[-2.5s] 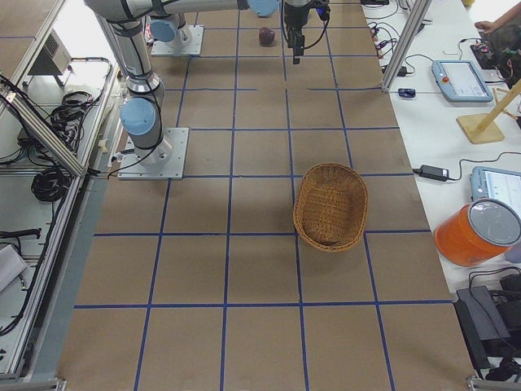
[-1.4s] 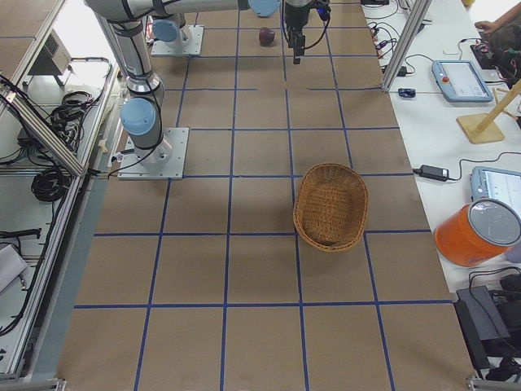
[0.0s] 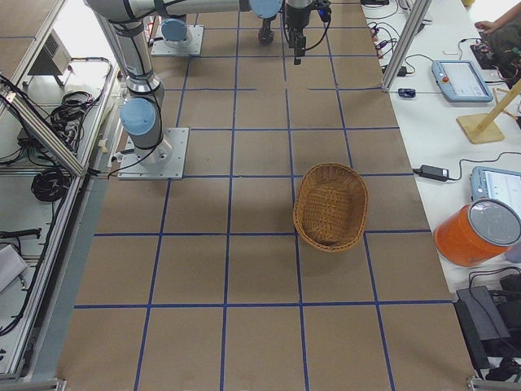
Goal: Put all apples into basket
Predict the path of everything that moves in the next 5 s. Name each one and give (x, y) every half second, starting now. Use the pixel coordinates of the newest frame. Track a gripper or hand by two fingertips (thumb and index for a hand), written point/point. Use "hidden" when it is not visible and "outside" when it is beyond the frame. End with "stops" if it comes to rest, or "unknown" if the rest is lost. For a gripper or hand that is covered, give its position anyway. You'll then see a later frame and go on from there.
dark red apple: (266, 36) (272, 52) (277, 68) (281, 80) (282, 82) (283, 84) (283, 85) (283, 85) (283, 85) (283, 85) (292, 97)
robot's left gripper: (264, 31)/(264, 41) (269, 31)/(271, 38) (277, 57)/(282, 63) (277, 78)/(282, 85) (284, 56)/(291, 63) (276, 16)/(282, 25) outside outside/(267, 0) (269, 1)/(266, 8) (266, 3)/(262, 11) (266, 6)/(263, 11)
robot's right gripper: (292, 49)/(297, 64) (292, 50)/(297, 65) (293, 50)/(298, 65) (295, 48)/(300, 64) (294, 49)/(299, 64) (292, 51)/(297, 66) (298, 56)/(301, 71) (289, 63)/(290, 76) (288, 72)/(289, 85) (281, 77)/(283, 89) (290, 73)/(291, 83)

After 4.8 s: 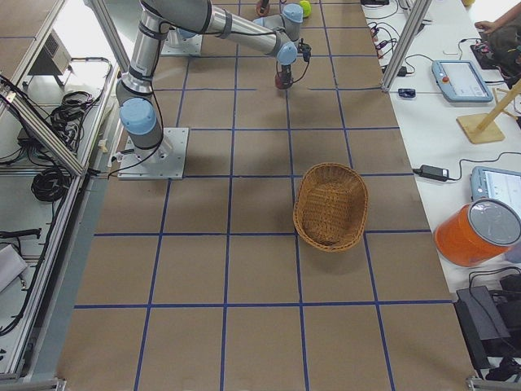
dark red apple: (283, 85) (307, 118) (330, 151) (335, 188) (338, 221) (335, 230) stops
red-yellow apple: (263, 8) (270, 9) (277, 11) (279, 44) (282, 73) (283, 79) (283, 81) (283, 81) (283, 81) (283, 81) (289, 87)
robot's left gripper: (266, 5)/(262, 12) (269, 2)/(268, 7) (277, 11)/(280, 16) (280, 45)/(286, 52) (281, 72)/(287, 77) (283, 68)/(291, 76) (291, 35)/(299, 42) (293, 4)/(297, 13) outside/(301, 5) outside/(303, 5) (304, 1)/(302, 9)
robot's right gripper: (283, 77)/(284, 87) (308, 82)/(310, 95) (331, 147)/(336, 164) (335, 203)/(343, 222) (334, 208)/(343, 230) (341, 174)/(351, 196) (333, 116)/(343, 135) (308, 65)/(320, 78) (285, 60)/(296, 72) (280, 65)/(293, 76) (277, 76)/(289, 86)

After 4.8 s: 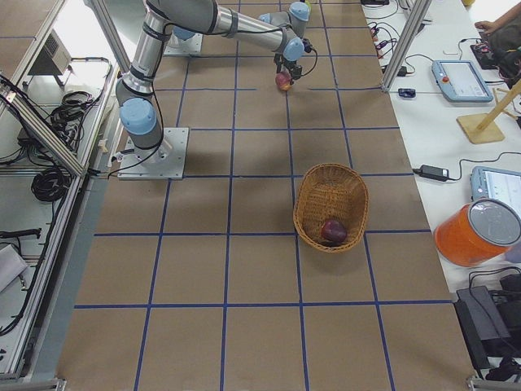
red-yellow apple: (283, 81) (300, 97) (316, 112) (333, 128) (327, 177) (321, 210) (314, 209) (316, 209) stops
green apple: hidden hidden hidden (303, 2) (298, 14) (293, 34) (288, 69) (288, 75) (288, 79) stops
robot's left gripper: outside/(302, 8) (305, 4)/(302, 12) (303, 6)/(302, 14) (302, 1)/(301, 7) (297, 3)/(299, 9) (291, 33)/(296, 41) (284, 67)/(290, 76) (284, 72)/(291, 81) (281, 43)/(288, 52) (266, 3)/(266, 14) outside
robot's right gripper: (279, 73)/(291, 83) (279, 78)/(289, 89) (299, 73)/(304, 85) (329, 122)/(333, 137) (328, 186)/(334, 202) (320, 199)/(329, 221) (330, 175)/(339, 197) (327, 137)/(336, 158) (321, 104)/(327, 122) (308, 74)/(312, 90) (295, 65)/(296, 78)

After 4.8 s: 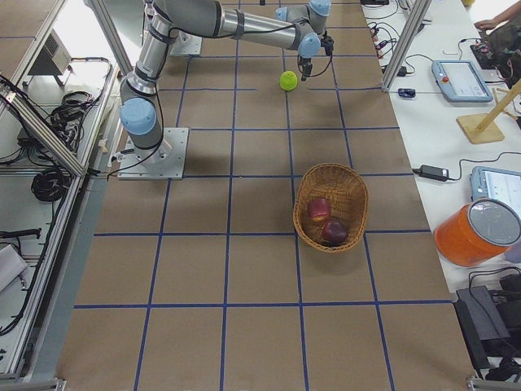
green apple: (288, 81) (293, 78) (298, 75) (304, 83) (314, 123) (324, 162) (333, 193) stops
human hand: (482, 30)/(475, 24) (487, 22)/(480, 20) (492, 15)/(485, 15) (496, 9)/(489, 12) (497, 10)/(490, 12) (498, 10)/(491, 13) (498, 12)/(492, 15) (498, 16)/(491, 19) (498, 19)/(491, 22) stops
robot's right gripper: (300, 65)/(302, 79) (289, 70)/(290, 83) (288, 74)/(288, 87) (308, 70)/(308, 84) (335, 117)/(339, 133) (332, 170)/(338, 188) (332, 175)/(339, 196) (317, 106)/(323, 126) (274, 51)/(281, 67) (283, 50)/(288, 65) (285, 49)/(289, 64)

